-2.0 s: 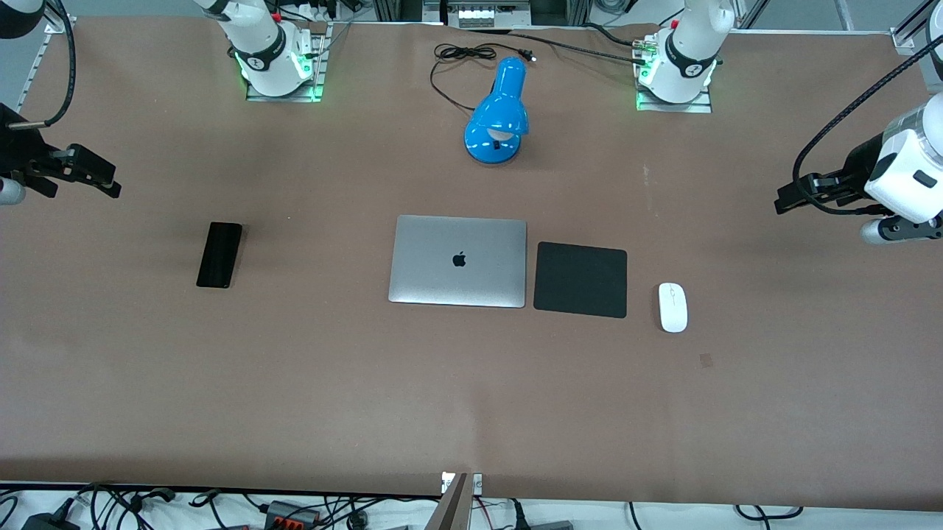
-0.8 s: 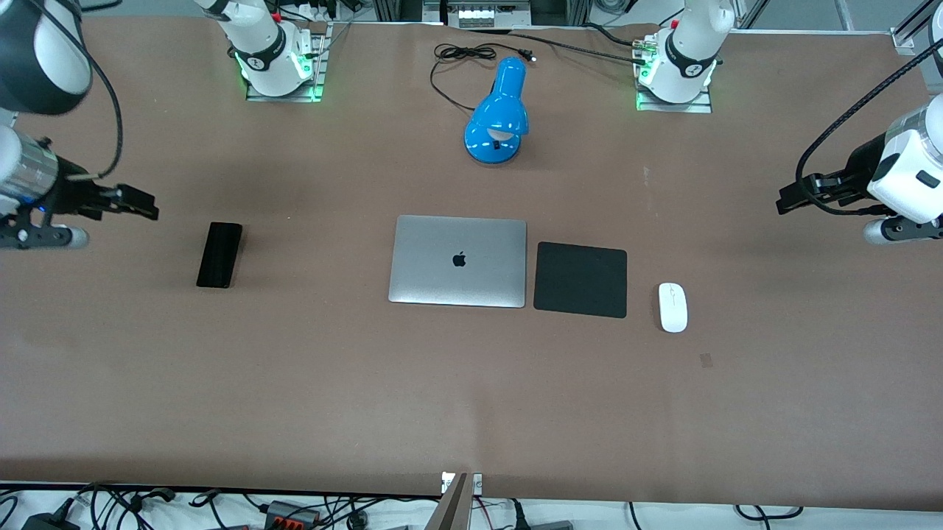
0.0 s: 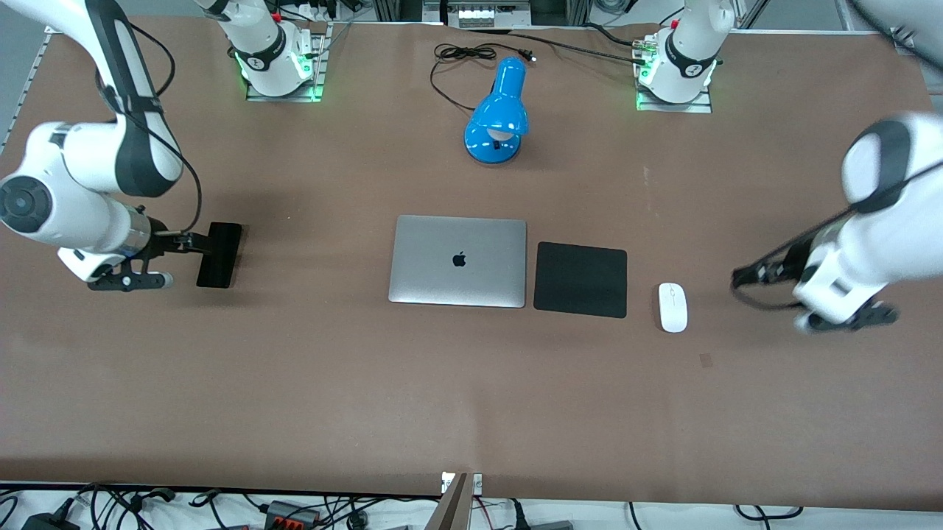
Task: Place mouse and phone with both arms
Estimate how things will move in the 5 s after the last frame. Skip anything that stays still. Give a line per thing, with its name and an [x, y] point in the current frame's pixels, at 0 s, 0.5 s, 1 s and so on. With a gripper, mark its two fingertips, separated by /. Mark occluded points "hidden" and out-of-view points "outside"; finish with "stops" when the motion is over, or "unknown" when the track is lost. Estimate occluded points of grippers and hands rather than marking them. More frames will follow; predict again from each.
black smartphone: [220, 255] [220, 255] [220, 255] [220, 255] [220, 255] [220, 255] [220, 255] [221, 255] [222, 256] [238, 257] [277, 258]
white computer mouse: [672, 306] [672, 306] [672, 306] [672, 306] [672, 306] [672, 306] [672, 306] [672, 306] [671, 306] [658, 302] [632, 292]
robot's left gripper: [735, 281]/[783, 275] [688, 326]/[729, 321] [664, 322]/[704, 319] [659, 319]/[698, 315] [656, 314]/[695, 314] [652, 310]/[691, 311] [653, 310]/[690, 311] [656, 310]/[685, 311] [658, 310]/[683, 310] [647, 307]/[672, 309] [612, 293]/[637, 295]
robot's right gripper: [163, 251]/[206, 250] [183, 261]/[222, 261] [186, 258]/[224, 261] [193, 260]/[230, 265] [200, 258]/[236, 262] [201, 255]/[237, 259] [202, 254]/[238, 258] [203, 253]/[238, 257] [207, 253]/[236, 256] [207, 253]/[237, 256] [249, 263]/[280, 264]

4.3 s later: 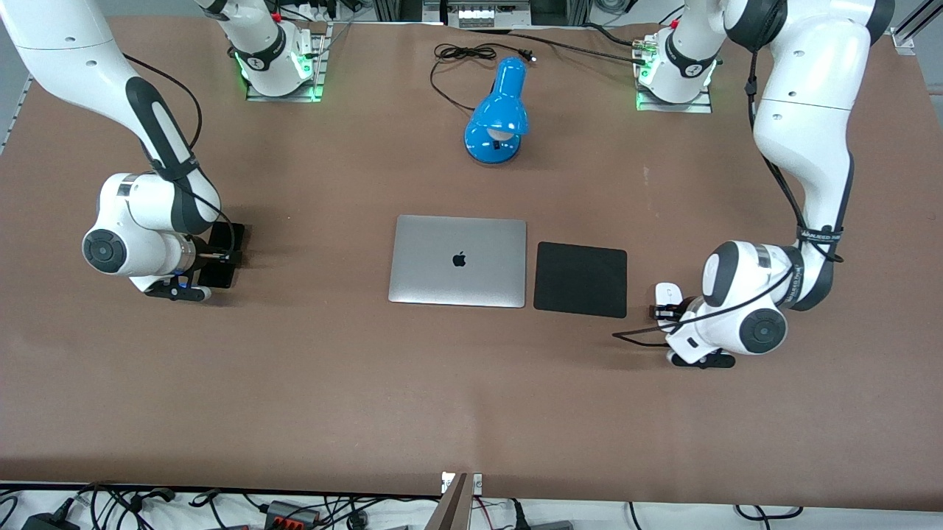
black smartphone: [222, 256] [262, 258] [301, 259] [340, 261] [359, 263] stops
white computer mouse: [669, 306] [642, 296] [616, 286] [589, 276] stops
robot's left gripper: [654, 310]/[679, 310] [630, 298]/[655, 301] [591, 285]/[616, 287] [574, 277]/[599, 279] [570, 279]/[608, 280] [636, 275]/[680, 271] [739, 230]/[792, 220] [726, 228]/[778, 220] [737, 218]/[790, 215] [760, 226]/[812, 222] [768, 214]/[824, 210]
robot's right gripper: [207, 252]/[236, 256] [219, 262]/[250, 263] [295, 259]/[326, 259] [323, 260]/[353, 262] [341, 262]/[371, 265] [343, 261]/[373, 265] [342, 265]/[378, 269] [317, 270]/[358, 275] [242, 289]/[289, 294] [168, 281]/[218, 286] [67, 270]/[124, 272]

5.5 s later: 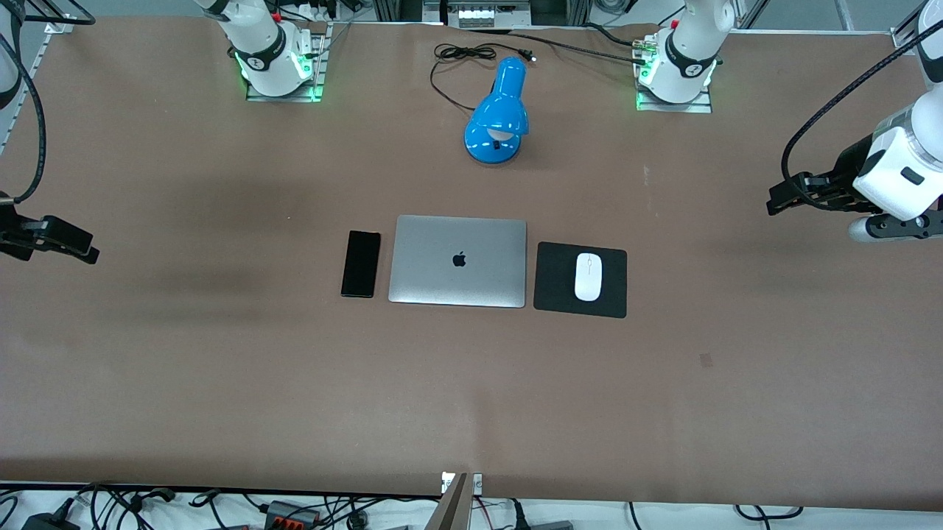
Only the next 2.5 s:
robot's right gripper: [34, 255]/[94, 258] [51, 231]/[109, 233] [68, 211]/[124, 213] [68, 194]/[124, 196] stops

